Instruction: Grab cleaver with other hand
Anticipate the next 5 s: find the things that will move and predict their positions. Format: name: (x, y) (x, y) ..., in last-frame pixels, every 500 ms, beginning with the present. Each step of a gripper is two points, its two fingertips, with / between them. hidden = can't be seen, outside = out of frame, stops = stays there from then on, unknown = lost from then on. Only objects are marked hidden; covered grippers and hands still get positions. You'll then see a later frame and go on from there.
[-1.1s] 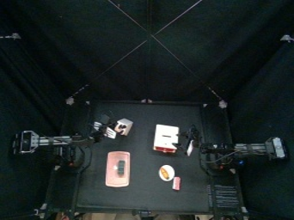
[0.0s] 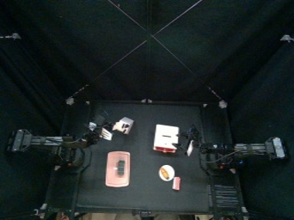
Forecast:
cleaver with tan blade and black handle: (116, 126) (112, 127) (112, 135) (119, 144) (132, 155) (134, 161) (135, 160) (137, 158) (137, 158) (135, 156) (136, 155)
robot's left gripper: (111, 124)/(115, 127) (106, 126)/(110, 129) (107, 133)/(110, 137) (111, 140)/(113, 145) (125, 151)/(124, 156) (126, 156)/(125, 162) (126, 157)/(125, 162) (127, 152)/(127, 158) (127, 152)/(126, 157) (127, 150)/(126, 155) (127, 149)/(126, 153)
robot's right gripper: (173, 144)/(177, 136) (173, 144)/(177, 136) (173, 144)/(177, 136) (173, 144)/(177, 136) (172, 147)/(175, 138) (165, 154)/(166, 144) (164, 155)/(165, 145) (155, 160)/(155, 149) (150, 159)/(152, 150) (158, 145)/(165, 138) (157, 151)/(161, 143)

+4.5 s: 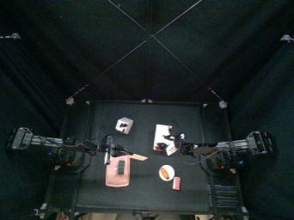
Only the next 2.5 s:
cleaver with tan blade and black handle: (135, 156) (136, 155) (136, 154) (137, 151) stops
robot's left gripper: (127, 150)/(126, 155) (127, 149)/(126, 153) (127, 148)/(127, 152) (128, 145)/(127, 150) stops
robot's right gripper: (158, 145)/(165, 138) (157, 151)/(161, 143) (154, 153)/(156, 144) (151, 161)/(151, 150) (149, 159)/(149, 148) (147, 155)/(148, 149)

